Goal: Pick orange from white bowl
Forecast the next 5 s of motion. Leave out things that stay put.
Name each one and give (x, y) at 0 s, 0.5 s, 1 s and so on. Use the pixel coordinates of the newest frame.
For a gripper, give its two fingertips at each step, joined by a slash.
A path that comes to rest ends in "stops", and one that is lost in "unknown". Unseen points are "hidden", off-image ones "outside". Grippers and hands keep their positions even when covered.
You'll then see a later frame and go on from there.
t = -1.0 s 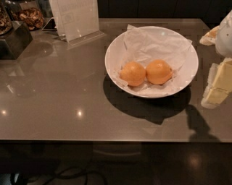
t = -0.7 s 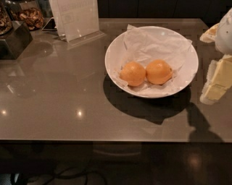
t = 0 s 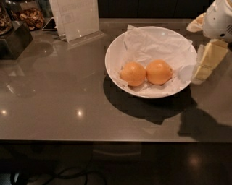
robot gripper: (195, 82)/(188, 29) (180, 78)/(172, 34) (171, 79)/(163, 40) (167, 78)/(162, 46) (167, 79)/(161, 47) (161, 80)/(156, 54) (159, 81)/(154, 58) (158, 83)/(153, 60) (157, 82)/(154, 61) stops

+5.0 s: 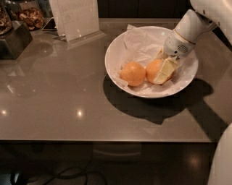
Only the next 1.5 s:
orange: (159, 72) (159, 69) (162, 62) (164, 54)
robot gripper: (157, 82)/(154, 63) (158, 80)/(155, 60) (161, 73)/(158, 52) (163, 68)/(160, 43)

